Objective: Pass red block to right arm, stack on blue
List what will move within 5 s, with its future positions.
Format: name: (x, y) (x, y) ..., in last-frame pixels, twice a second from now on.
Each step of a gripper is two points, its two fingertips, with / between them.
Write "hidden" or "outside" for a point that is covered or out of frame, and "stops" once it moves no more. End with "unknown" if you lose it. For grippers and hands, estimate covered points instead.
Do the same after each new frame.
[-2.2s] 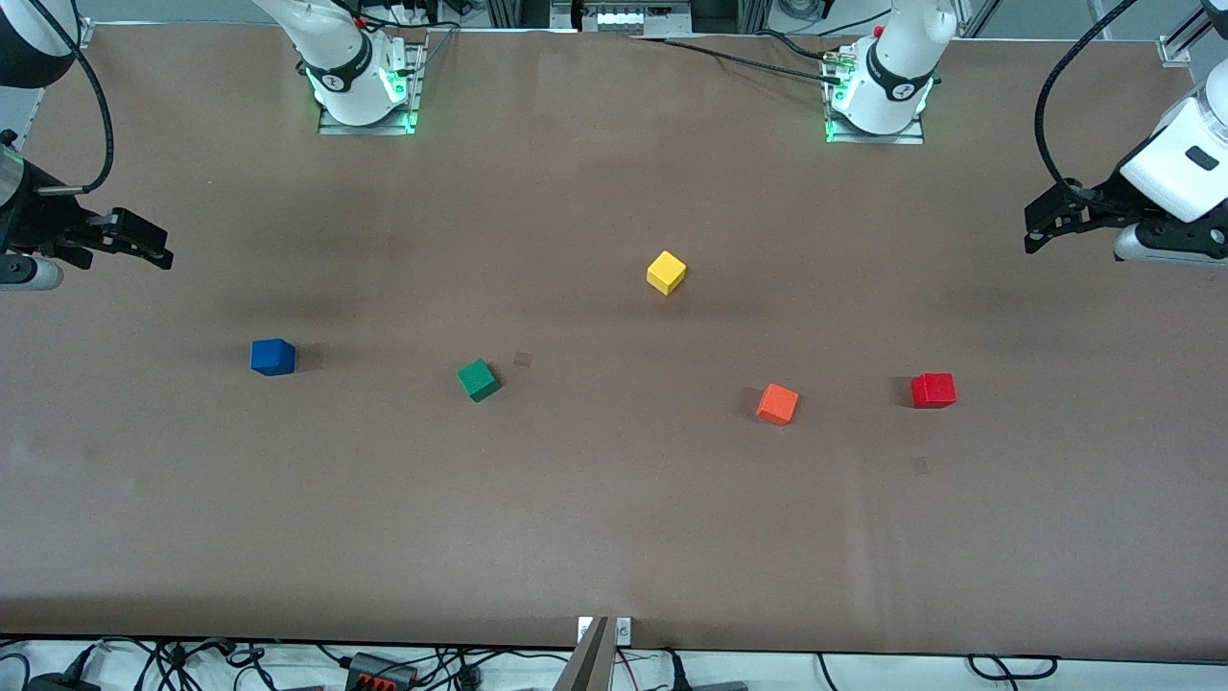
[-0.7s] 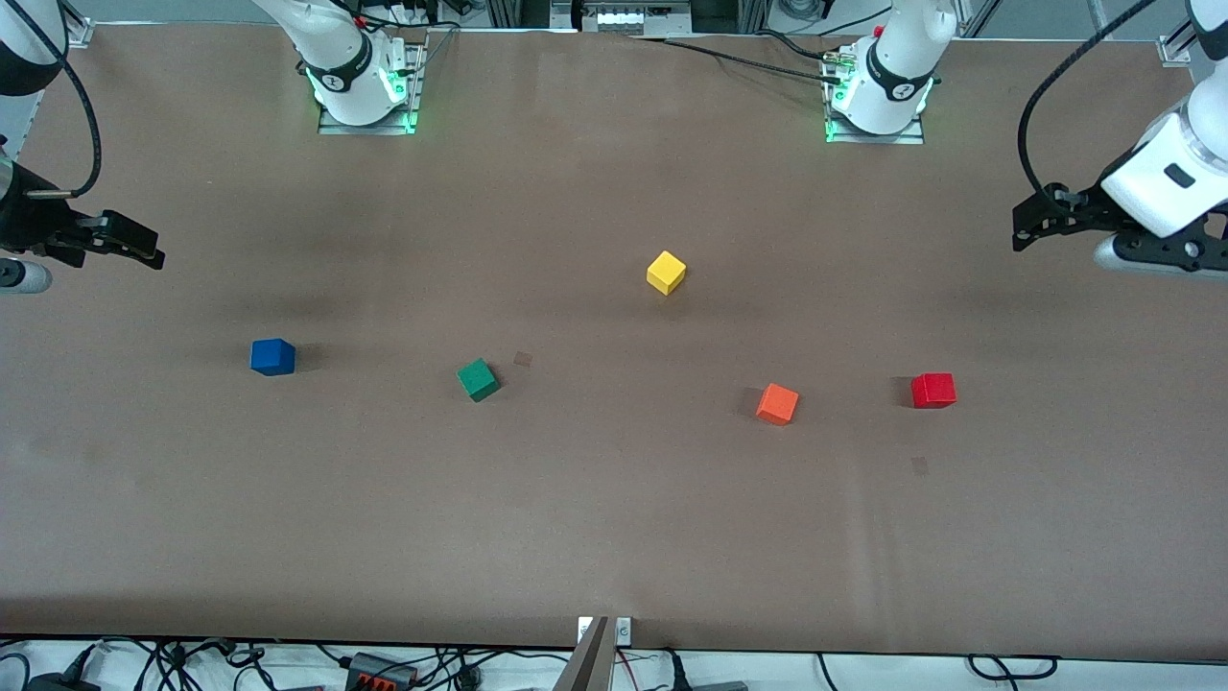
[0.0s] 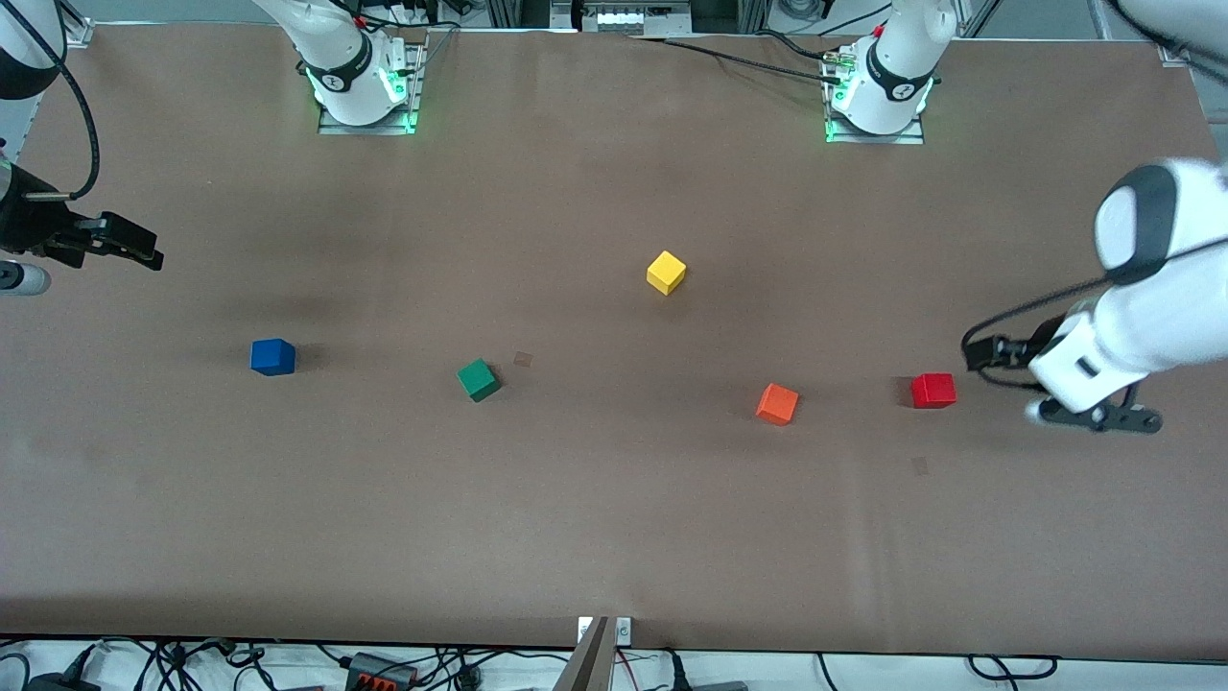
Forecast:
red block: (933, 390) (933, 390) (933, 390) (933, 390) (933, 390) (935, 395) (953, 400) (975, 396) (953, 363) (869, 323) (759, 281)
robot's left gripper: (969, 365)/(1035, 372) (921, 404)/(976, 407) (905, 400)/(957, 402) (917, 401)/(968, 402) (907, 391)/(957, 392) (912, 395)/(941, 395) (930, 407)/(961, 411) (965, 397)/(1001, 405) (938, 356)/(973, 372) (852, 304)/(877, 333) (741, 252)/(746, 296)
robot's right gripper: (84, 261)/(156, 263) (86, 261)/(159, 263) (86, 261)/(159, 263) (93, 261)/(166, 262) (97, 257)/(169, 258) (127, 263)/(197, 261) (270, 297)/(328, 284) (376, 302)/(428, 283) (446, 295)/(483, 280) (505, 305)/(520, 297) (546, 307)/(549, 303)

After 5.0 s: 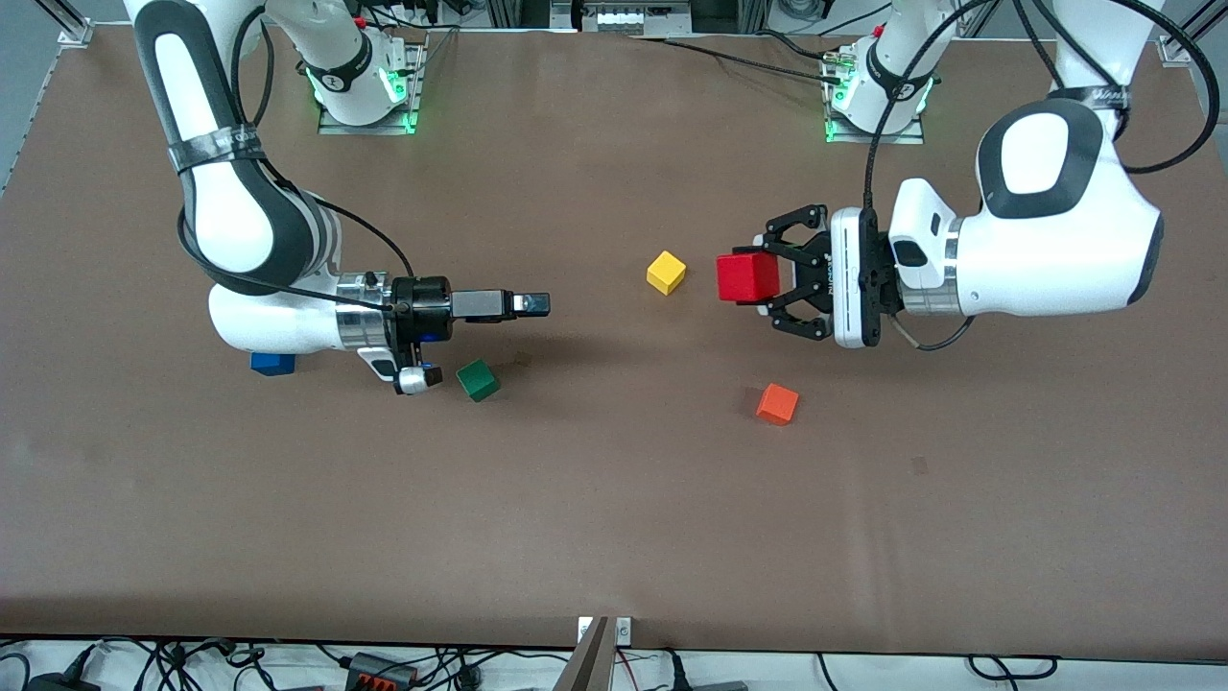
red block: (748, 276) (679, 288) (600, 300) (564, 304) (556, 300) (551, 296) (551, 296) (551, 298) (548, 302) (500, 317) (414, 333)
robot's left gripper: (734, 252)/(737, 297) (668, 269)/(668, 316) (568, 282)/(574, 326) (550, 291)/(558, 334) (537, 281)/(544, 325) (535, 280)/(542, 323) (535, 280)/(542, 323) (535, 282)/(543, 325) (543, 269)/(557, 341) (572, 281)/(586, 357) (659, 291)/(660, 367)
robot's right gripper: (548, 306)/(551, 301) (545, 304)/(543, 298) (536, 311)/(528, 305) (526, 309)/(508, 306) (547, 304)/(532, 297) (568, 299)/(558, 293) (569, 299)/(559, 293) (574, 298)/(568, 294) (574, 298)/(567, 294) (521, 323)/(517, 319) (422, 333)/(430, 329)

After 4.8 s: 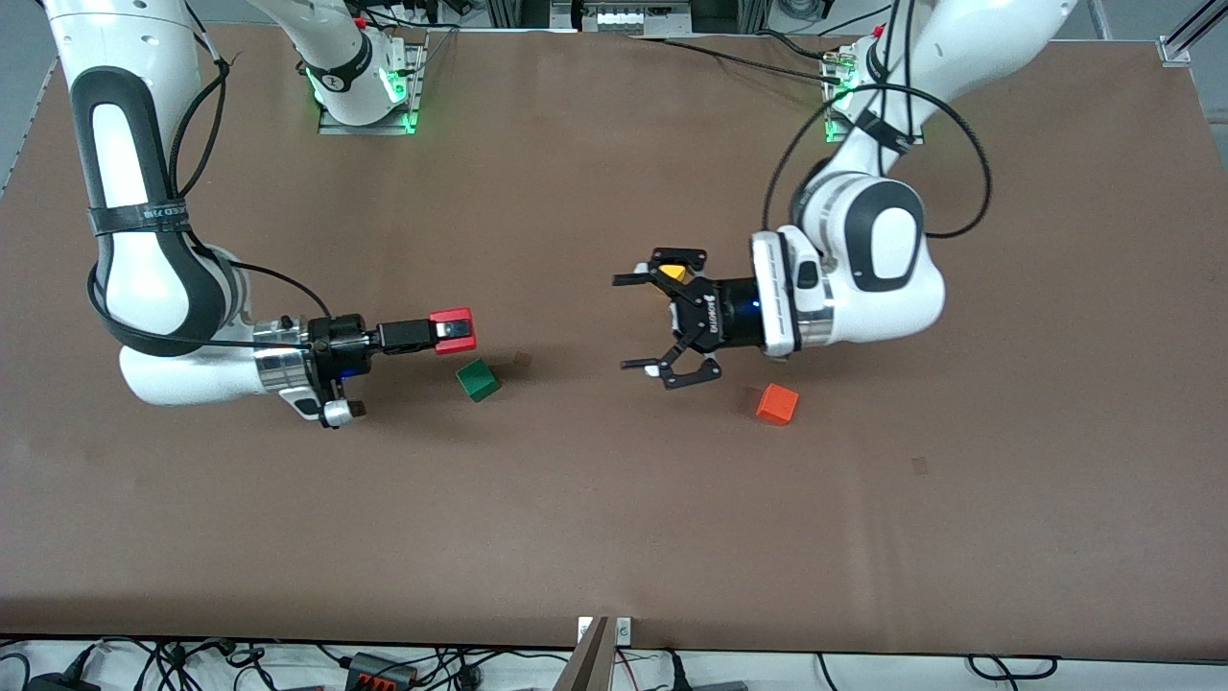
red block: (453, 330) (365, 336) (293, 342) (241, 346) (244, 349) (247, 352) (252, 352) stops
robot's left gripper: (613, 284)/(621, 362) (700, 291)/(697, 366) (744, 292)/(742, 364) (781, 297)/(792, 361) (863, 288)/(896, 344) (962, 265)/(1026, 305) (1017, 240)/(1096, 254) (1031, 250)/(1111, 254) stops
robot's right gripper: (467, 330)/(469, 326) (364, 339)/(380, 335) (270, 354)/(297, 347) (226, 349)/(258, 341) (231, 345)/(264, 342) (232, 353)/(263, 351) (241, 355)/(272, 353) (244, 351)/(275, 349) (244, 350)/(275, 348) (214, 342)/(268, 344) (154, 349)/(218, 352)

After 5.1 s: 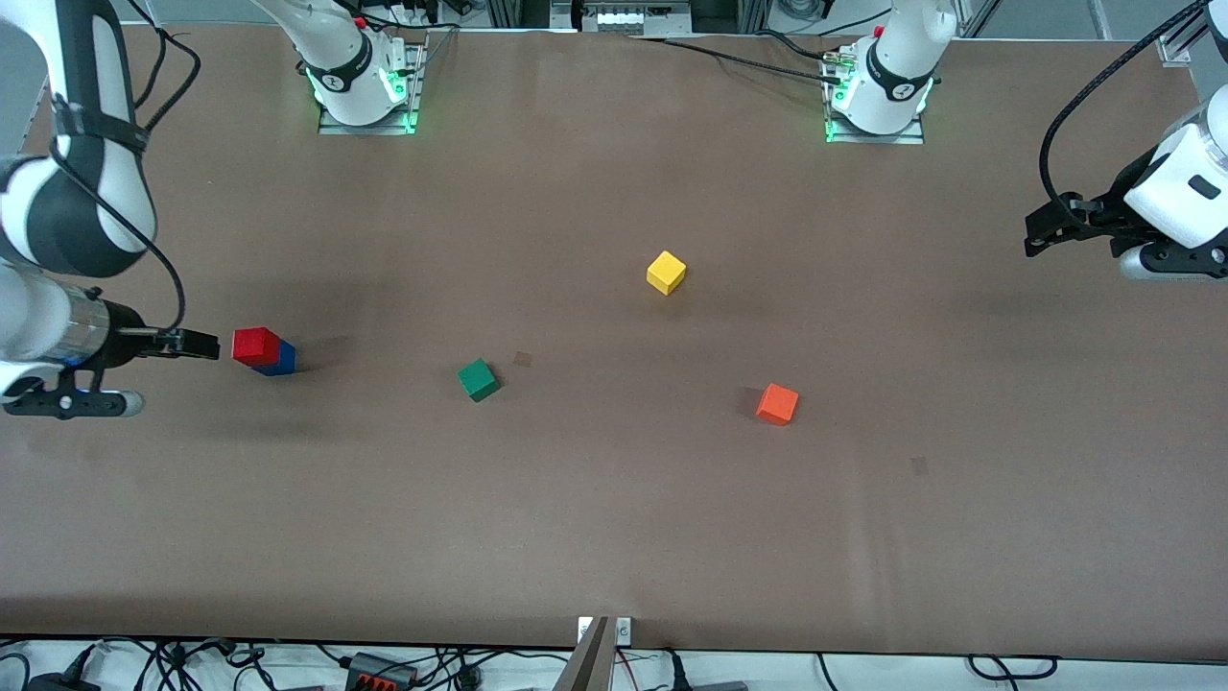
robot's right gripper: (148, 349)/(213, 352) (76, 323)/(151, 326) (47, 300)/(125, 304) (41, 278)/(119, 284) (81, 249)/(154, 253) (76, 248)/(149, 251) (70, 248)/(144, 252) (70, 249)/(144, 252) (77, 250)/(151, 253) stops

